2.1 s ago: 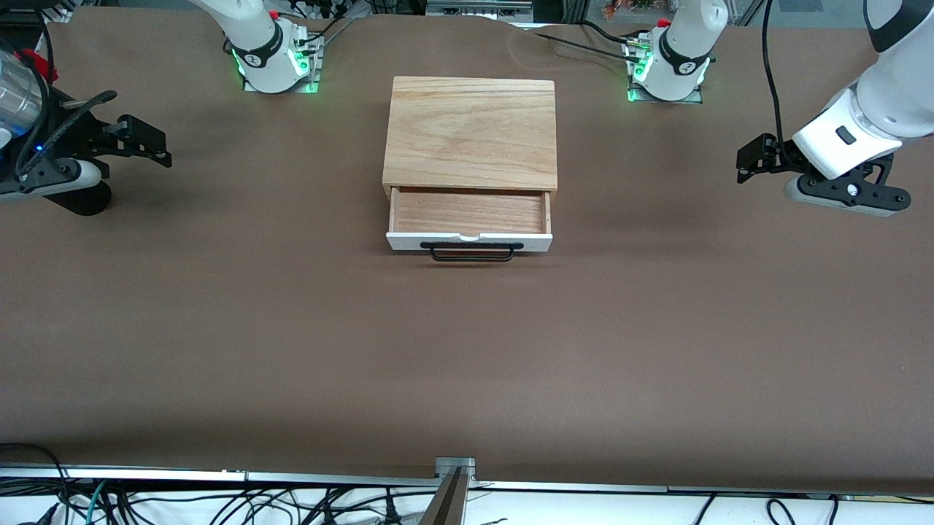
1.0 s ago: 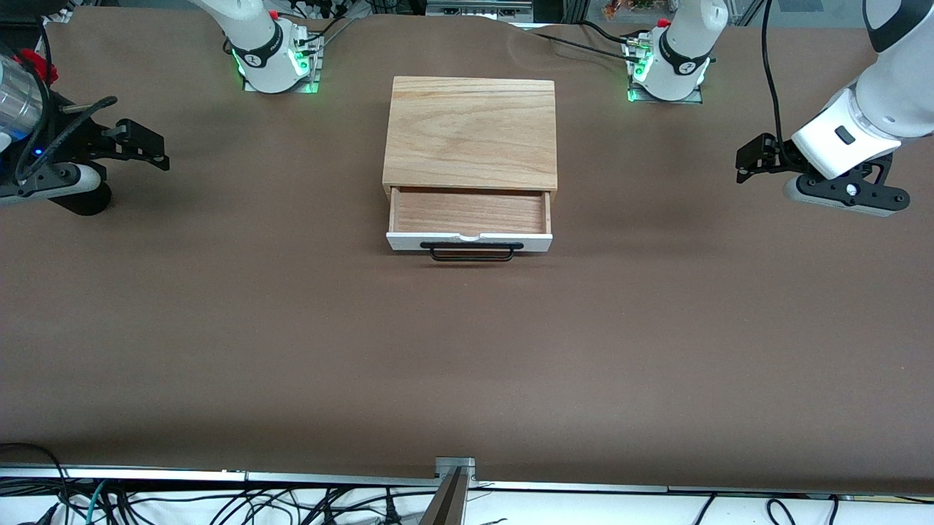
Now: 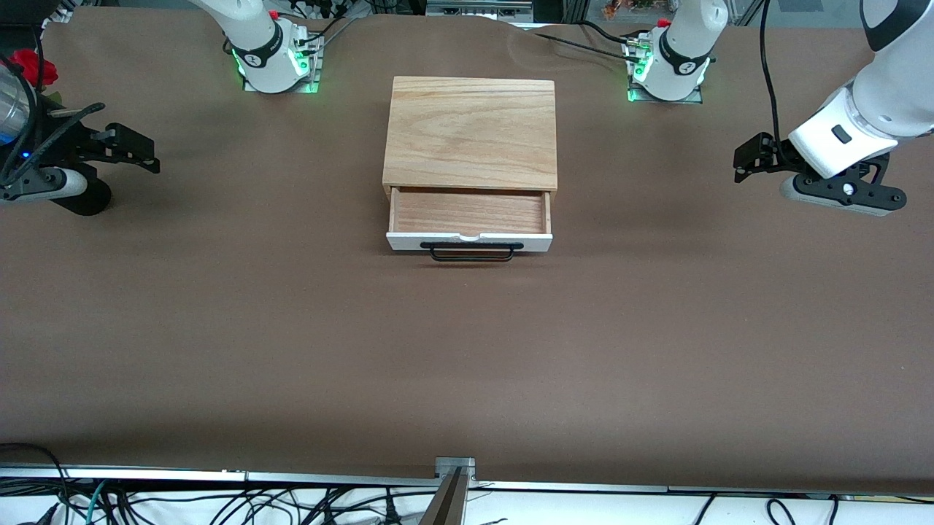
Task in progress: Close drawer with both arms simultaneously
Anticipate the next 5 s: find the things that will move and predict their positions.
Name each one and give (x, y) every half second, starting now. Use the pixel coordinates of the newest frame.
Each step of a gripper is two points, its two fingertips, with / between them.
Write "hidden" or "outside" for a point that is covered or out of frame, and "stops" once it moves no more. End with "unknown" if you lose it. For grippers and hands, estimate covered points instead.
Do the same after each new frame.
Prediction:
white-fronted wooden drawer: (470, 195) (470, 195) (470, 195) (470, 195) (470, 195) (470, 185) (470, 164) (470, 153) stops
robot's left gripper: (738, 177)/(796, 188) (727, 176)/(782, 188) (607, 218)/(646, 234) (524, 232)/(559, 247) (498, 247)/(532, 260) (492, 240)/(525, 253) (495, 212)/(528, 225) (500, 196)/(532, 209) (520, 201)/(553, 216) (639, 216)/(683, 236) (758, 209)/(820, 215)
robot's right gripper: (98, 175)/(156, 168) (178, 203)/(224, 191) (311, 254)/(349, 246) (386, 256)/(422, 249) (399, 253)/(434, 246) (400, 244)/(435, 239) (403, 218)/(438, 214) (400, 203)/(435, 199) (352, 217)/(389, 213) (215, 239)/(264, 238) (125, 192)/(183, 190)

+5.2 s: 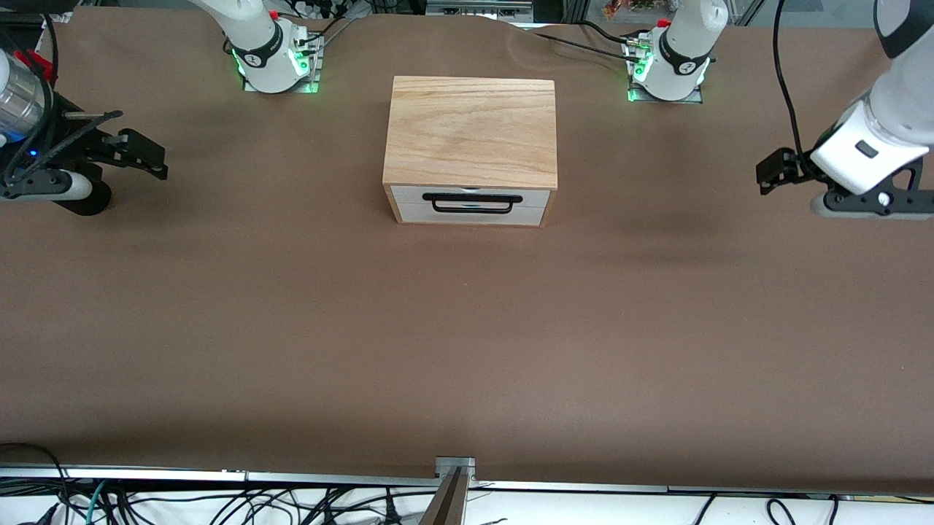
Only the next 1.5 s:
robot's left gripper: (764, 190)/(826, 191) (745, 174)/(804, 178) stops

